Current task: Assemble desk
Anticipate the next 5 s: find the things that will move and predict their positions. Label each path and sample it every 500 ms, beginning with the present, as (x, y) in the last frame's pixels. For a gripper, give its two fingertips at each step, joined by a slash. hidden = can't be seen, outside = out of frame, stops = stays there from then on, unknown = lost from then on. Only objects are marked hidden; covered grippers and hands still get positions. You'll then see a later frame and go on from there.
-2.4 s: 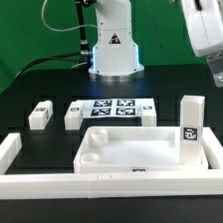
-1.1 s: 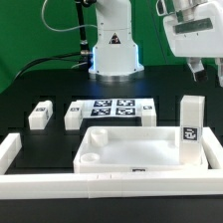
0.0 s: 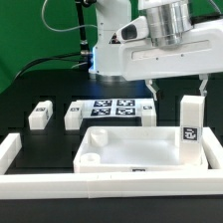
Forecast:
white square desk leg: (149, 115) (149, 115) (149, 115) (149, 115) (149, 115) (149, 115) (149, 115) (147, 111) (144, 102) (137, 94) (128, 85)
gripper: (163, 100)/(198, 97) (143, 111)/(175, 107) (147, 107)/(180, 103) (141, 105)/(173, 101) (139, 109)/(170, 107) (136, 116)/(167, 114) (137, 117)/(162, 116) (143, 117)/(156, 117) (142, 109)/(156, 108) (126, 88)/(141, 87) (122, 85)/(137, 83)

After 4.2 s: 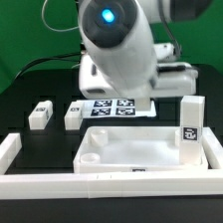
white square desk leg: (142, 99) (133, 90) (125, 82) (121, 96) (98, 96) (82, 99) (80, 108) (89, 121) (88, 128) (89, 130) (89, 130)
gripper: (136, 100)/(150, 99) (126, 93)/(141, 92) (111, 78)/(127, 75) (109, 86)/(126, 84) (88, 76)/(107, 75) (69, 77)/(89, 77) (70, 86)/(89, 86) (80, 99)/(99, 99) (79, 106)/(98, 107) (80, 109)/(99, 110) (71, 109)/(108, 110)

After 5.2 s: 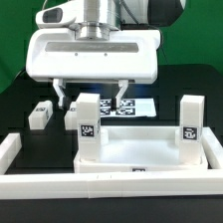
white square desk leg: (89, 130) (89, 129) (86, 127) (87, 127) (90, 127) (94, 129) (95, 130) (96, 132) (97, 133) (99, 134) (99, 134)
white desk top: (141, 152) (141, 152) (141, 152) (141, 152) (143, 152) (146, 151) stops
white square desk leg: (191, 131) (191, 131) (191, 131) (191, 131) (194, 130) (199, 129) stops
gripper: (69, 109)/(110, 110) (64, 102)/(107, 101) (65, 104)/(108, 100) (70, 111)/(110, 106) (82, 110)/(100, 108) (87, 110)/(102, 110) (96, 111)/(100, 116) (97, 112)/(102, 120) (87, 115)/(117, 117) (82, 119)/(124, 116) (90, 118)/(109, 118)

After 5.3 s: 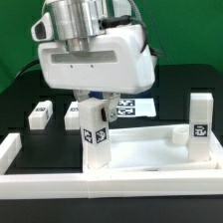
white square desk leg: (200, 129) (203, 132) stops
gripper: (94, 118)/(107, 120) (103, 116)/(104, 121) (95, 115)/(116, 120) (87, 118)/(120, 118) (85, 122)/(122, 120) (92, 121)/(108, 122) (104, 118)/(105, 124) (99, 118)/(108, 126) (80, 122)/(113, 122) (76, 123)/(119, 118) (85, 121)/(104, 121)

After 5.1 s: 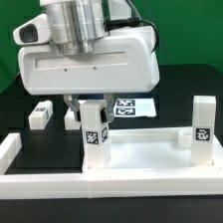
gripper: (85, 121)/(103, 121) (96, 115)/(102, 120) (99, 113)/(101, 121) (86, 115)/(115, 120) (74, 119)/(116, 118) (82, 119)/(105, 119) (82, 118)/(100, 119) (82, 118)/(101, 119) (79, 95)/(119, 95) (79, 97)/(119, 96) (101, 87)/(127, 90)

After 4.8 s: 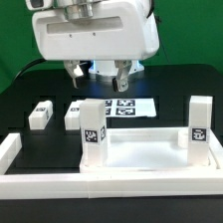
white square desk leg: (93, 134) (93, 134) (93, 134) (93, 134) (93, 134) (93, 134) (93, 134) (95, 135) (96, 136) (97, 136) (103, 135)
white desk top: (147, 154) (147, 154) (147, 154) (147, 154) (147, 154) (147, 154) (147, 154) (148, 155) (148, 155) (144, 152) (138, 148)
white square desk leg: (199, 132) (199, 132) (199, 132) (199, 132) (199, 132) (199, 132) (200, 132) (202, 132) (203, 132) (199, 126) (192, 118)
gripper: (84, 88)/(117, 90) (112, 90)/(137, 92) (117, 93)/(136, 97) (127, 106)/(140, 113) (132, 115)/(139, 124) (150, 130)/(156, 145) (153, 135)/(156, 142) (153, 138)/(154, 139) (153, 138)/(154, 139) (148, 136)/(149, 137) (127, 132)/(129, 133)

